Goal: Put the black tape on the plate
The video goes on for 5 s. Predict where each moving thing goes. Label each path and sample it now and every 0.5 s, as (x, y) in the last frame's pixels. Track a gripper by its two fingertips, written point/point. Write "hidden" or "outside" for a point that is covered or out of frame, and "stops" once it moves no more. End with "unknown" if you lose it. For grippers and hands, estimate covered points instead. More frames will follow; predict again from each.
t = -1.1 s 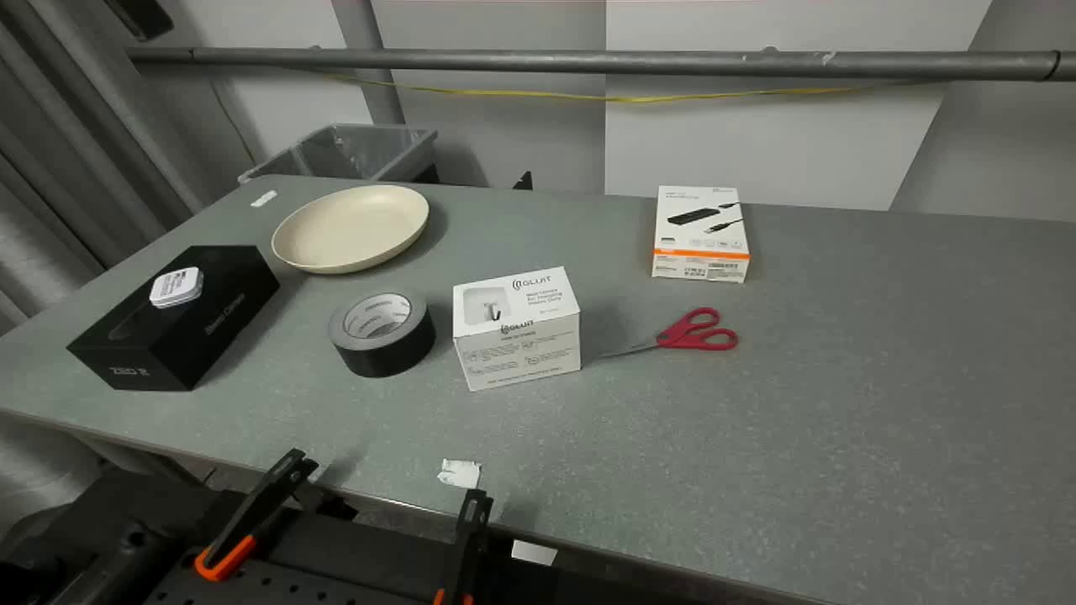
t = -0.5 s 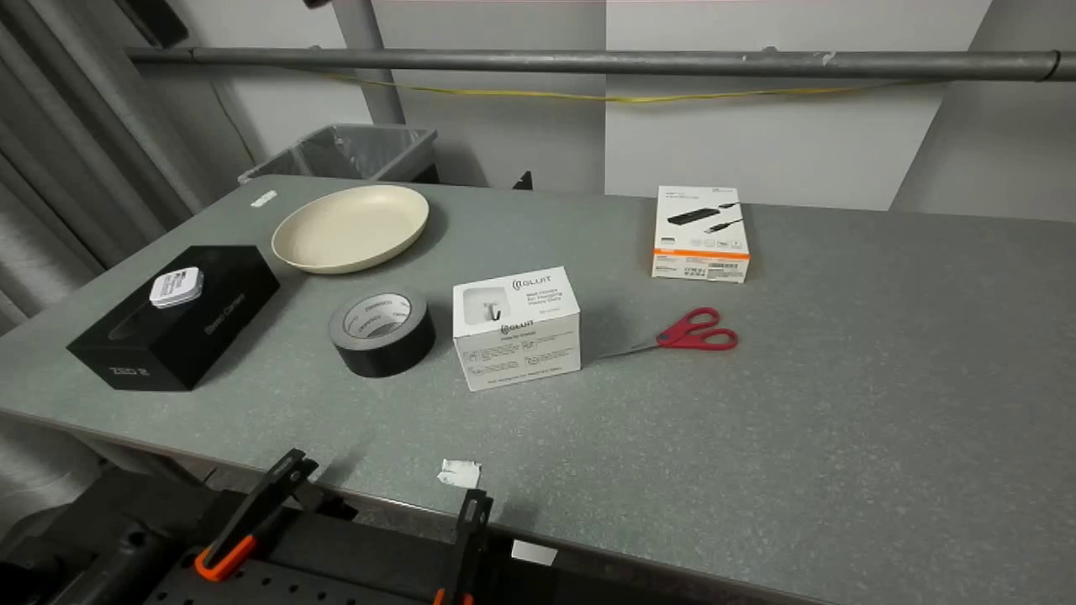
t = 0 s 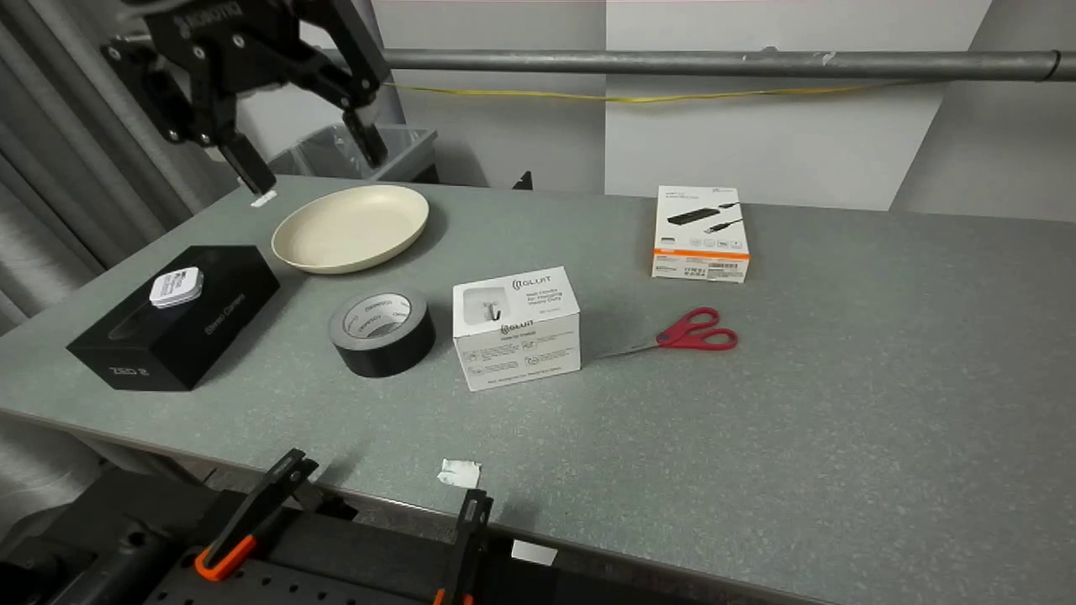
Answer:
black tape roll: (382, 334) (382, 334) (382, 334) (382, 334) (382, 334) (382, 334) (382, 334) (382, 334) (382, 332) (383, 327) (376, 293)
gripper: (376, 159)/(273, 186) (379, 215)/(286, 242) (379, 213)/(286, 240) (379, 226)/(288, 252) (397, 275)/(315, 296) (423, 294)/(348, 312) (426, 295)/(352, 312) (441, 303)/(373, 315) (437, 319)/(381, 328) (434, 318)/(414, 321) (420, 286)/(403, 287)

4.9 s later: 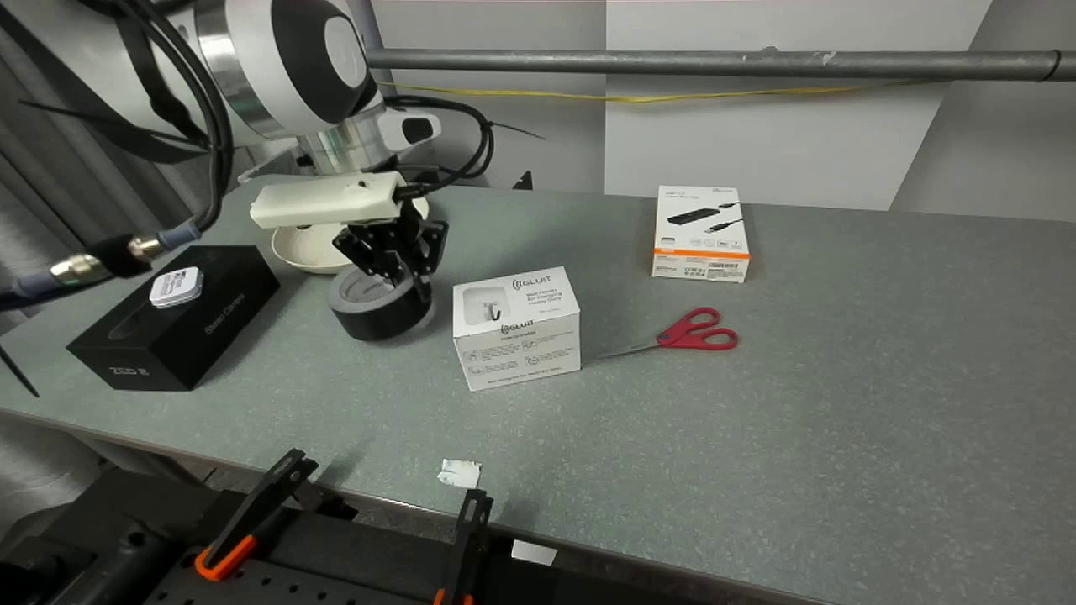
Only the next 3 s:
black tape roll: (380, 301) (350, 246) (347, 245) (339, 228) (345, 208) (351, 221) (360, 220)
gripper: (424, 296)/(407, 297) (396, 236)/(378, 237) (393, 237)/(376, 239) (386, 230)/(369, 230) (385, 202)/(370, 202) (388, 221)/(374, 220) (394, 197)/(355, 192)

